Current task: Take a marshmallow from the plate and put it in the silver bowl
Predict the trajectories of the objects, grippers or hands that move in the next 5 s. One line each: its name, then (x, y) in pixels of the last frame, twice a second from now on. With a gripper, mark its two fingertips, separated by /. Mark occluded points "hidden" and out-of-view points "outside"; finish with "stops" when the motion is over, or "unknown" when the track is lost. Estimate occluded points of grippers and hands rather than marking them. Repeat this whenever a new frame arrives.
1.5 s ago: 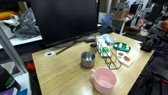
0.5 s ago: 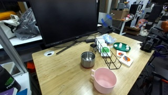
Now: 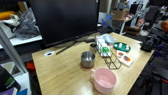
gripper: (148, 29)/(145, 30) (143, 33)/(138, 32) (143, 33)/(138, 32) (133, 37)/(126, 36) (131, 38)/(123, 37) (130, 39)/(122, 37) (125, 43)/(117, 41) (125, 46)/(116, 43) (125, 46)/(116, 44) (125, 47)/(117, 44) (125, 48)/(117, 45)

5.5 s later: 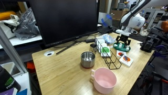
white marshmallow: (120, 47) (120, 47) (120, 47) (120, 47) (121, 47) (120, 41) (118, 37) (116, 37) (114, 38) (109, 39) (103, 42)
gripper: (124, 48)/(117, 45) (124, 48)/(118, 44) (125, 49)/(119, 45) (124, 49)/(119, 46) (122, 49)/(120, 47) (121, 43)/(119, 41) (119, 39)/(117, 37) (118, 39)/(116, 37) (115, 38)/(113, 36) (110, 42)/(107, 40) (102, 42)/(100, 41)

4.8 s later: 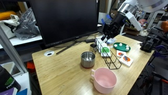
white marshmallow: (105, 40) (99, 46) (99, 47) (99, 48) (96, 47) (91, 49) (89, 52) (89, 54) (87, 56) (86, 57) (86, 57)
gripper: (105, 41)/(102, 40) (99, 46)/(96, 46) (99, 49)/(97, 49) (99, 49)/(96, 49) (96, 48)/(94, 48) (91, 49)/(88, 50) (88, 52)/(86, 53) (89, 55)/(86, 56) (89, 57)/(86, 58) (89, 54)/(83, 56) (89, 48)/(82, 50)

